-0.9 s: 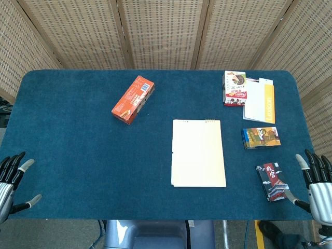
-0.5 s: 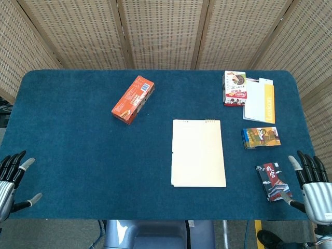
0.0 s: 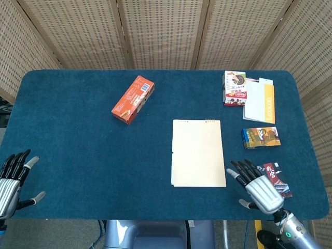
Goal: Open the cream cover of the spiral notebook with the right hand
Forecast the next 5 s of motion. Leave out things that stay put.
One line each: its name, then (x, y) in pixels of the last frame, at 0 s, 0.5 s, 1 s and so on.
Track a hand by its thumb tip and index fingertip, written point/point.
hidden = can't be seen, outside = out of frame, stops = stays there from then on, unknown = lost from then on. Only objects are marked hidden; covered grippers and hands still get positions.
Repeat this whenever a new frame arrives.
cream spiral notebook: (198, 153) (198, 153) (198, 153) (198, 153) (198, 152) (197, 152) (195, 146) (194, 143) (192, 137) stops
right robot hand: (240, 201)/(227, 170) (230, 193)/(215, 171) (218, 193)/(202, 172) (211, 187)/(197, 167) (209, 187)/(196, 167) (208, 185)/(195, 165) (206, 178)/(194, 161) (205, 174)/(193, 158) (203, 167)/(192, 148) (204, 162)/(196, 148) (206, 159)/(199, 148)

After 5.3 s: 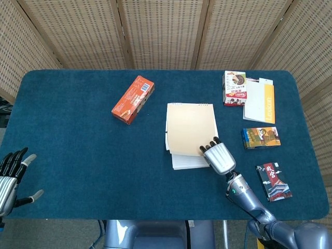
cream spiral notebook: (192, 136) (193, 145) (193, 165) (195, 181) (196, 192) (196, 193) (198, 186) (202, 171) (204, 160) (199, 162) (198, 162)
left robot hand: (43, 190)/(36, 155) (43, 191)/(35, 156) (43, 192)/(35, 156) (43, 192)/(36, 157) (43, 192)/(36, 156) (43, 191)/(35, 155) (43, 189)/(35, 153) (44, 185)/(36, 149) (48, 179)/(40, 144) (51, 174)/(44, 140) (49, 177)/(41, 142)
right robot hand: (207, 158)/(200, 147) (207, 167)/(201, 158) (211, 190)/(204, 182) (215, 209)/(209, 201) (218, 217)/(211, 211) (217, 198)/(212, 191) (219, 158)/(217, 148) (228, 129)/(229, 118) (237, 108)/(239, 96) (237, 110)/(241, 82) (248, 130)/(255, 95)

